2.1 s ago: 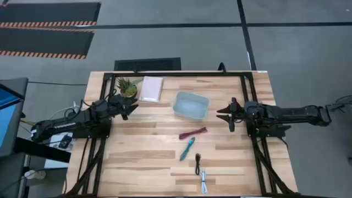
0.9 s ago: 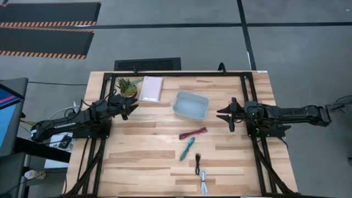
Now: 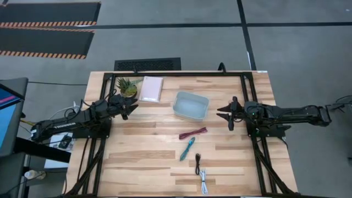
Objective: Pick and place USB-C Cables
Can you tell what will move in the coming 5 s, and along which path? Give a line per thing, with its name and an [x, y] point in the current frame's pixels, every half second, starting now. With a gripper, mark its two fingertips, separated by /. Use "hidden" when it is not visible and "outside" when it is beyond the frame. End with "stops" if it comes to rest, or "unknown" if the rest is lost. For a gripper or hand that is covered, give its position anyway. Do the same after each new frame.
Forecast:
robot's left gripper: [138, 105]/[138, 100] [140, 112]/[140, 105] [140, 112]/[140, 105] [140, 112]/[139, 105] [139, 105]/[140, 108] [136, 100]/[139, 103] [139, 104]/[139, 108] [131, 97]/[130, 102] [131, 106]/[130, 110] [131, 103]/[130, 108] [130, 100]/[131, 106]
robot's right gripper: [216, 114]/[217, 110] [216, 114]/[217, 111] [216, 113]/[217, 111] [216, 113]/[217, 111] [216, 113]/[217, 110] [216, 113]/[217, 110] [216, 108]/[216, 106] [218, 106]/[219, 102] [214, 142]/[215, 138] [203, 144]/[204, 136] [199, 137]/[198, 129]

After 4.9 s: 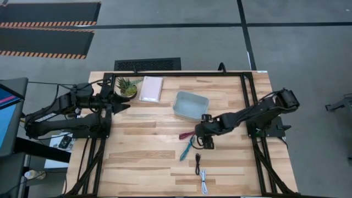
maroon USB-C cable: [193, 133] [193, 133] [193, 134] [191, 134] [202, 128] [217, 107] [207, 83] [189, 80] [181, 94] [184, 93] [190, 82]
robot's left gripper: [130, 100]/[131, 106] [130, 100]/[131, 106] [130, 100]/[131, 106] [130, 100]/[131, 105] [132, 99]/[132, 103] [139, 108]/[140, 112] [144, 103]/[146, 107] [146, 92]/[146, 98] [144, 84]/[144, 96] [154, 100]/[152, 111] [173, 105]/[173, 115]
robot's right gripper: [200, 138]/[200, 130] [199, 136]/[198, 128] [199, 133]/[199, 132] [196, 132]/[196, 132] [213, 139]/[213, 139] [228, 110]/[228, 110] [211, 83]/[211, 83] [194, 83]/[194, 82] [183, 99]/[183, 99] [194, 100]/[194, 100] [193, 85]/[194, 84]

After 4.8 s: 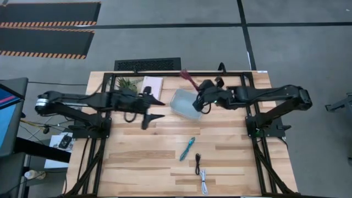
maroon USB-C cable: [191, 82] [187, 83] [180, 95] [180, 86] [181, 77] [184, 82] [184, 95] [188, 104] [189, 105] stops
robot's left gripper: [165, 105]/[165, 115] [179, 95]/[180, 104] [176, 90]/[174, 100] [171, 91]/[170, 101] [166, 114]/[165, 124] [156, 143]/[153, 152] [148, 156]/[145, 165] [149, 151]/[147, 161] [151, 145]/[149, 156] [153, 135]/[153, 146] [159, 125]/[160, 136]
robot's right gripper: [195, 89]/[196, 88] [190, 90]/[191, 90] [184, 100]/[185, 99] [178, 95]/[178, 94] [184, 81]/[185, 80] [192, 87]/[193, 86] [190, 100]/[190, 99] [194, 108]/[194, 107] [195, 108]/[195, 108] [195, 108]/[196, 106] [192, 108]/[195, 104]

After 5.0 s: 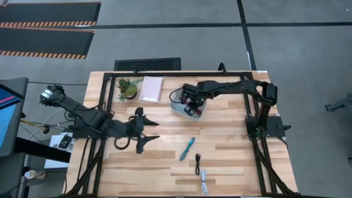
teal USB-C cable: [188, 149] [188, 149] [188, 149] [188, 149] [188, 149] [187, 148] [186, 146] [186, 144] [177, 133] [163, 116] [142, 89]
robot's left gripper: [159, 125]/[160, 136] [169, 128]/[172, 136] [179, 126]/[182, 133] [186, 133]/[188, 141] [180, 139]/[183, 148] [184, 143]/[186, 152] [184, 140]/[187, 148] [182, 142]/[183, 145] [178, 137]/[178, 137] [164, 115]/[164, 115] [138, 94]/[138, 94]
robot's right gripper: [192, 108]/[195, 104] [195, 101]/[198, 97] [201, 138]/[201, 133] [210, 150]/[212, 145] [207, 135]/[210, 129] [209, 125]/[214, 118] [208, 126]/[214, 119] [209, 129]/[214, 121] [215, 100]/[220, 91] [206, 76]/[209, 65] [180, 109]/[182, 99]

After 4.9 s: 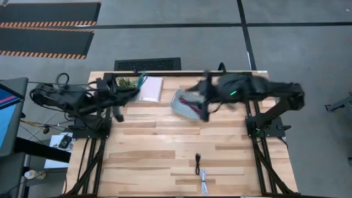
teal USB-C cable: [139, 86] [154, 98] [168, 97] [171, 81] [174, 82] [179, 83] [180, 87] stops
robot's left gripper: [139, 90]/[139, 90] [149, 119]/[149, 119] [168, 96]/[168, 96] [169, 80]/[169, 81] [172, 83]/[172, 83] [178, 84]/[178, 84] [180, 88]/[180, 89] stops
robot's right gripper: [183, 102]/[185, 91] [186, 95]/[190, 87] [196, 76]/[200, 68] [193, 99]/[196, 90] [195, 85]/[198, 78] [191, 84]/[193, 77] [189, 90]/[191, 81] [185, 91]/[188, 81] [182, 90]/[184, 80] [179, 90]/[182, 80] [180, 86]/[181, 81]

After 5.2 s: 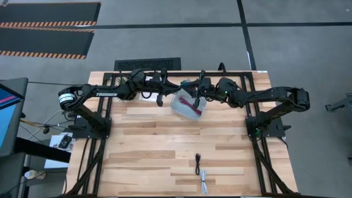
teal USB-C cable: [182, 86] [182, 85] [189, 81] [194, 85] [189, 99] [186, 105] [186, 107] stops
robot's left gripper: [180, 88]/[180, 88] [181, 88]/[181, 89] [179, 87]/[179, 95] [167, 88]/[168, 95] [165, 89]/[165, 96] [159, 87]/[160, 94] [158, 86]/[159, 94] [158, 86]/[159, 94] [158, 87]/[159, 94] [166, 110]/[165, 118] [184, 137]/[182, 145]
robot's right gripper: [180, 85]/[181, 83] [180, 85]/[181, 84] [189, 77]/[189, 76] [194, 84]/[194, 84] [186, 98]/[187, 98] [182, 104]/[182, 104] [183, 107]/[184, 106] [182, 108]/[185, 104] [191, 96]/[194, 89] [221, 114]/[225, 108] [222, 134]/[226, 128]

